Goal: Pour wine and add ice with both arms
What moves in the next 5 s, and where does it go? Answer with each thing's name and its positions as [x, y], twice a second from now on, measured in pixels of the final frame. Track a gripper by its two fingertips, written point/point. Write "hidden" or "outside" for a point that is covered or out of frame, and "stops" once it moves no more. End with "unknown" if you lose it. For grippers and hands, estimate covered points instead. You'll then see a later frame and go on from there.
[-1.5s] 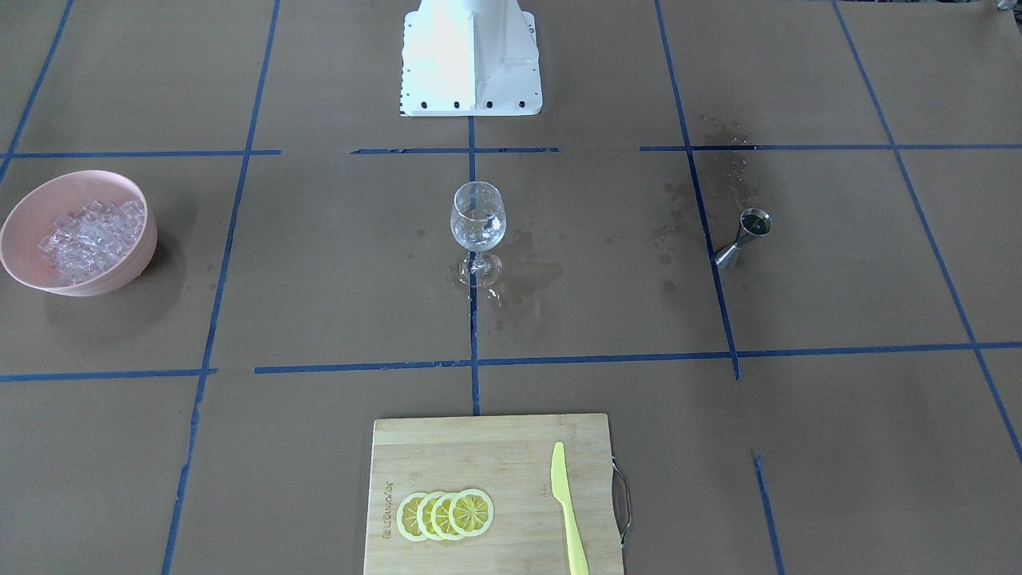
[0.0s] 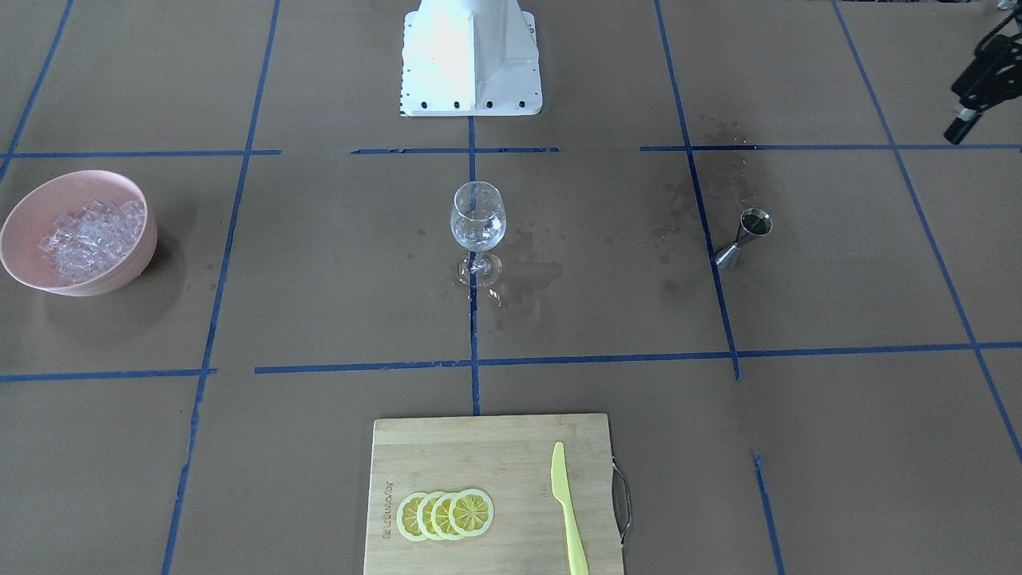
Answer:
robot's left gripper: [1019, 156]/[947, 141] [895, 153]/[836, 142] [824, 155]/[773, 153] [791, 167]/[742, 170] [775, 194]/[725, 197] [762, 221]/[712, 227] [762, 228]/[711, 234] [763, 233]/[712, 240] [765, 235]/[714, 242] [770, 240]/[720, 248] [761, 248]/[719, 254]

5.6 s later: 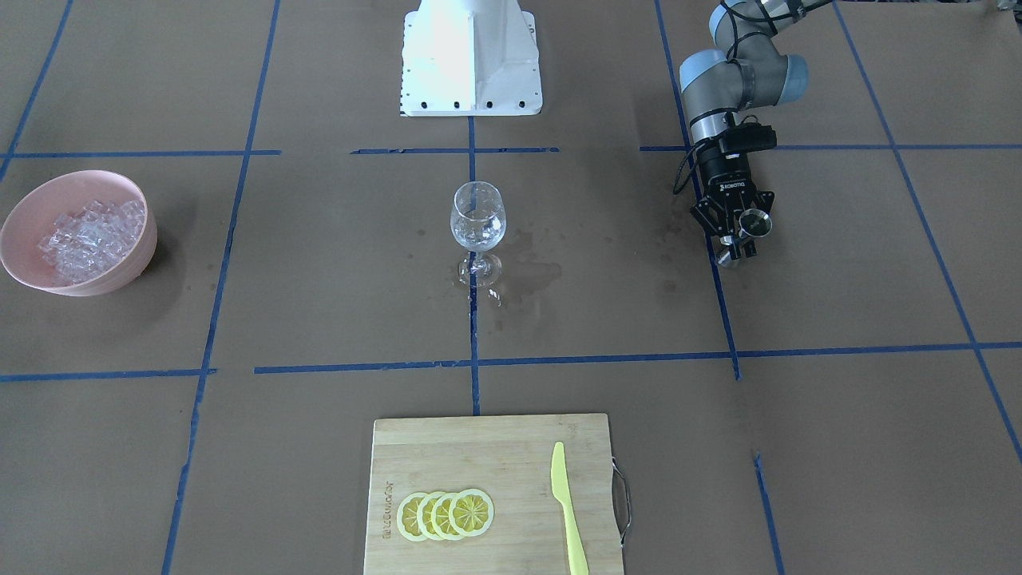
steel jigger: [743, 238] [747, 231] [751, 224] [753, 220] [745, 223] [709, 210] [672, 198] [587, 182] [555, 177] [533, 172] [524, 165]
robot's left gripper: [752, 256]/[736, 259] [752, 257]/[740, 259] [754, 249]/[741, 250] [767, 248]/[753, 248] [753, 252]/[737, 252] [728, 245]/[711, 244] [675, 230]/[657, 229] [593, 216]/[576, 214] [555, 209]/[539, 208] [543, 200]/[528, 200] [535, 192]/[522, 193]
robot's right gripper: outside outside outside outside outside [7, 226]/outside [43, 221]/outside [56, 217]/outside [71, 215]/[5, 217] [87, 215]/[23, 217] [90, 215]/[26, 217]

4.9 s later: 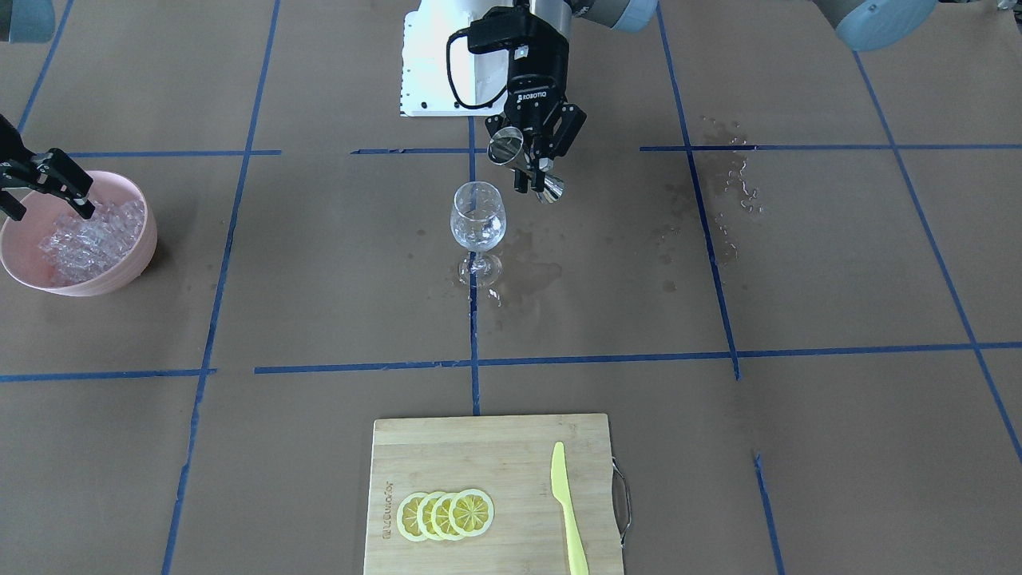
steel jigger: [524, 165] [524, 167] [524, 170] [529, 174] [534, 178] [540, 182] [540, 182] [540, 177] [564, 176] [601, 179] [648, 184]
robot's left gripper: [536, 192]/[523, 193] [535, 195]/[524, 197] [536, 196]/[527, 199] [538, 195]/[532, 198] [544, 198]/[539, 202] [548, 201]/[544, 207] [547, 200]/[544, 205] [546, 195]/[541, 201] [560, 194]/[553, 200] [606, 201]/[596, 206] [665, 210]/[652, 214]

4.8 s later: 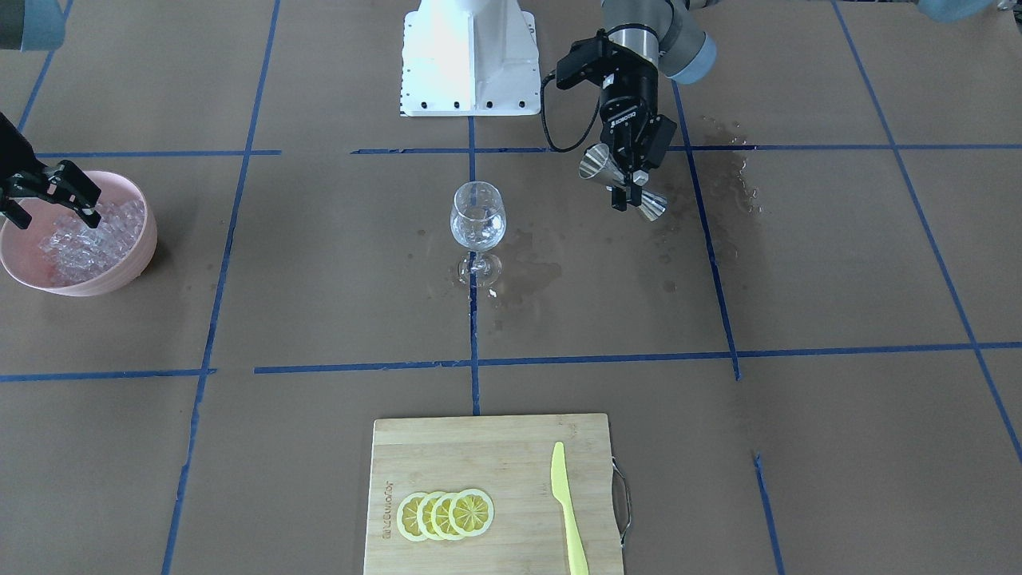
steel jigger: [621, 180] [680, 188] [712, 191] [721, 192] [724, 192] [736, 193] [747, 195] [757, 200] [767, 206] [766, 215] [764, 225]
clear ice cube: [89, 235] [89, 235] [89, 235] [89, 235] [89, 235] [87, 233] [85, 232] [88, 223] [93, 211] [109, 203] [126, 195]
robot's left gripper: [634, 205]/[622, 209] [698, 213]/[684, 217] [730, 215]/[715, 218] [734, 215]/[719, 218] [735, 215]/[720, 219] [738, 216]/[724, 219] [755, 220]/[740, 223] [773, 224]/[757, 225] [772, 232]/[757, 231] [768, 246]/[754, 246] [769, 257]/[756, 257]
robot's right gripper: [96, 225]/[31, 226] [113, 234]/[49, 235] [119, 238]/[60, 241] [117, 237]/[71, 239] [112, 236]/[75, 238] [103, 238]/[88, 238] [98, 234]/[84, 235] [97, 224]/[81, 226] [103, 213]/[88, 215] [122, 203]/[107, 206] [144, 194]/[130, 198]

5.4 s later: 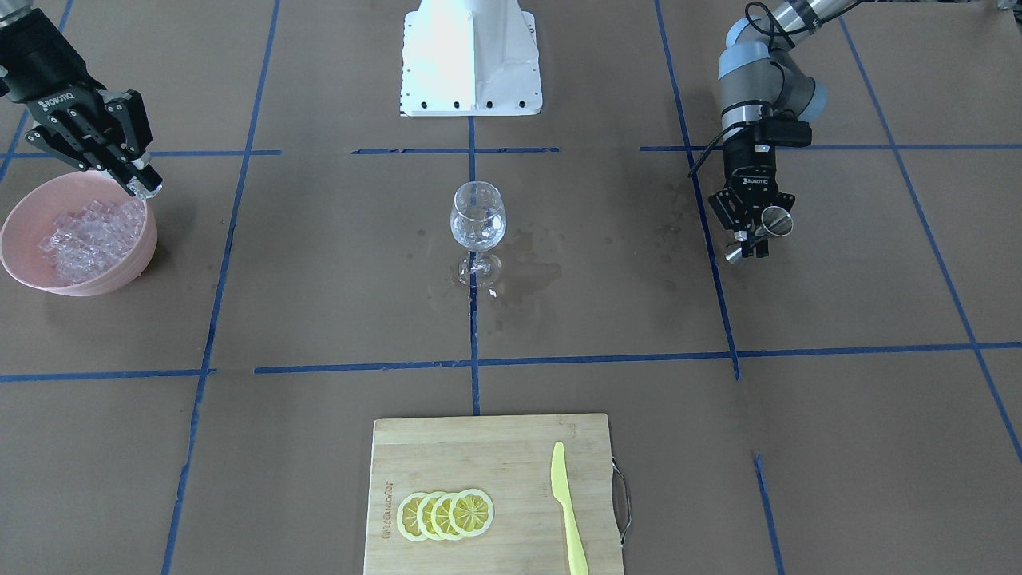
clear ice cube: [142, 188] [147, 187] [171, 181] [207, 173] [243, 164] [287, 166] [337, 172] [392, 176] [450, 178] [467, 197] [475, 219]
robot's left gripper: [761, 257]/[750, 257] [758, 258]/[746, 258] [755, 259]/[742, 259] [762, 257]/[732, 257] [768, 248]/[716, 247] [767, 237]/[714, 235] [771, 210]/[717, 207] [769, 190]/[718, 184] [780, 166]/[729, 159] [783, 134]/[730, 128] [783, 109]/[729, 102]
robot's right gripper: [156, 189]/[142, 193] [160, 187]/[146, 192] [162, 185]/[148, 190] [180, 181]/[167, 186] [248, 163]/[234, 169] [301, 160]/[287, 167] [358, 172]/[344, 179] [428, 183]/[413, 189] [467, 177]/[453, 183] [478, 178]/[464, 183] [489, 187]/[474, 192]

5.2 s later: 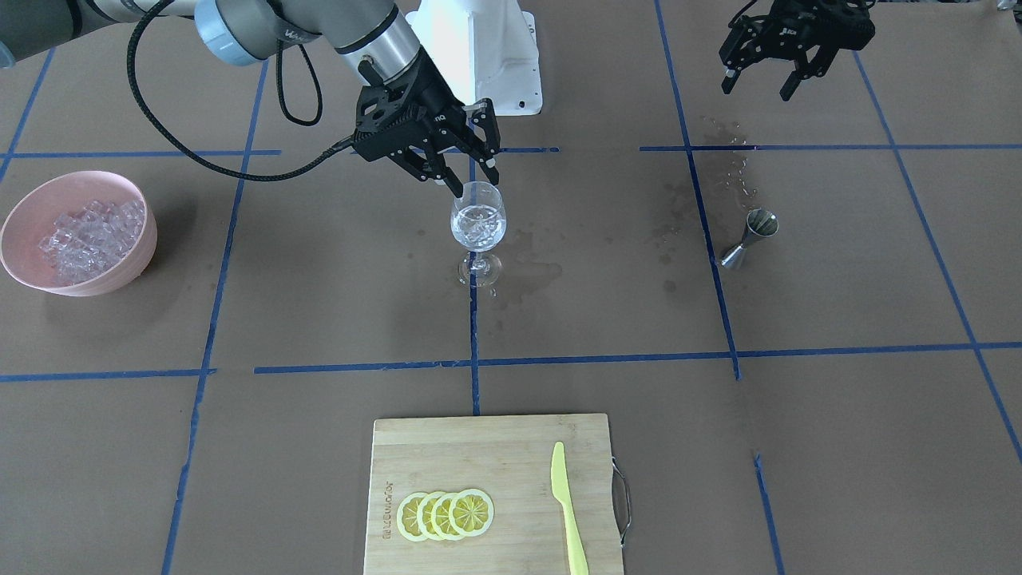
robot's left gripper: [781, 99]/[727, 93] [821, 105]/[758, 97] [885, 123]/[808, 115] [978, 167]/[891, 157] outside/[985, 205] outside outside outside outside outside outside
robot's right gripper: [497, 183]/[467, 194] [508, 169]/[449, 191] [484, 177]/[423, 198] [368, 234]/[299, 254] [227, 276]/[147, 298] [74, 284]/outside outside outside outside outside outside

